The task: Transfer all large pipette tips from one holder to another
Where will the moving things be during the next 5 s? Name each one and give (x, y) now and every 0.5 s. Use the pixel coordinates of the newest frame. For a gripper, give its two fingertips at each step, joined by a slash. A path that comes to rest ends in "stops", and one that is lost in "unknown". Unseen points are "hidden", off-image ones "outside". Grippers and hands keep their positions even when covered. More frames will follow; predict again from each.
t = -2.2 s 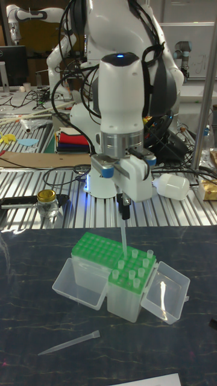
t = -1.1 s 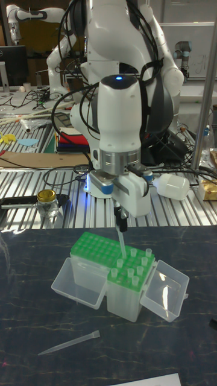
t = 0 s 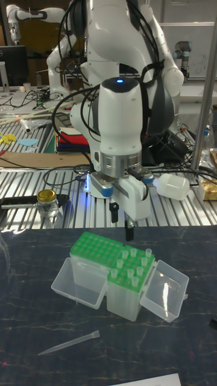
robot gripper: (115, 221)/(130, 239) (111, 224)/(128, 243) (108, 227)/(127, 247) (102, 231)/(124, 251) (92, 237)/(117, 256) (83, 242)/(111, 262) (83, 242)/(112, 261) (84, 243)/(113, 261) (82, 249)/(112, 268) (79, 260)/(109, 281) (78, 273)/(107, 296)

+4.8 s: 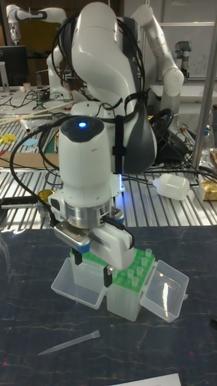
empty green-topped tip holder with clear lid: (88, 270) (88, 270) (88, 270) (88, 270) (88, 270) (88, 270) (88, 270) (88, 270) (88, 269) (90, 267) (91, 264)
robot gripper: (78, 264)/(108, 286) (77, 288)/(107, 312) (75, 305)/(105, 332) (76, 312)/(105, 341) (76, 317)/(106, 344) (75, 321)/(106, 345) (75, 323)/(107, 346) (76, 324)/(108, 347) (78, 326)/(109, 347) (78, 321)/(109, 343) (79, 316)/(110, 338)

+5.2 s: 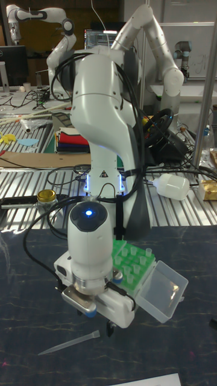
large clear pipette tip: (71, 343) (71, 343) (71, 343) (71, 343) (71, 343) (71, 343) (71, 347) (73, 355) (70, 350) (66, 342) (61, 334)
robot gripper: (80, 314)/(110, 336) (79, 318)/(110, 341) (79, 321)/(110, 344) (80, 324)/(110, 347) (82, 326)/(108, 346) (85, 329)/(105, 344) (88, 331)/(102, 342) (92, 334)/(99, 339) (90, 328)/(95, 332) (86, 320)/(91, 325) (82, 313)/(88, 317)

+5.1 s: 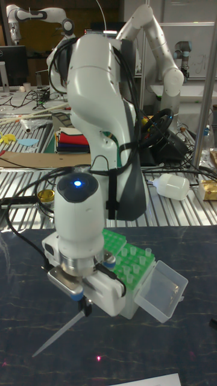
large clear pipette tip: (60, 332) (61, 314) (66, 301) (71, 289) (79, 279) (86, 270) (91, 263) (93, 262) (94, 261) stops
robot gripper: (82, 311)/(87, 315) (81, 293)/(87, 297) (85, 280)/(91, 284) (90, 268)/(96, 272) (95, 258)/(101, 261) (100, 248)/(106, 251) (103, 241)/(109, 244) (104, 240)/(110, 242) (104, 239)/(110, 241) stops

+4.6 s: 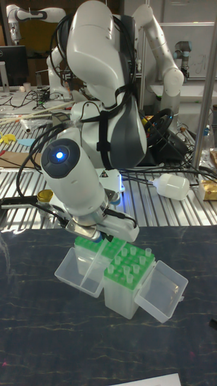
large clear pipette tip: (94, 262) (95, 261) (98, 259) (100, 258) (99, 261) (97, 263) (95, 264) (94, 265) (92, 267) (90, 268) (88, 269)
robot gripper: (104, 239)/(110, 241) (105, 238)/(111, 240) (107, 236)/(113, 239) (109, 236)/(115, 238) (108, 238)/(115, 240) (106, 237)/(116, 240) (104, 235)/(118, 240) (102, 234)/(120, 240) (100, 232)/(121, 240) (97, 231)/(123, 240) (95, 230)/(123, 241)

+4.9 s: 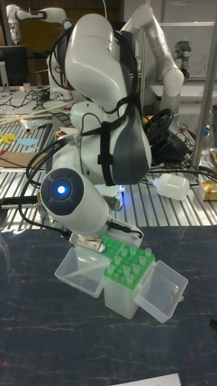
robot gripper: (96, 229)/(124, 240) (90, 232)/(118, 245) (85, 235)/(112, 250) (74, 243)/(103, 259) (69, 250)/(98, 265) (71, 254)/(101, 269) (74, 259)/(104, 273) (75, 260)/(105, 274) (76, 260)/(107, 273) (76, 259)/(106, 271) (74, 259)/(105, 271)

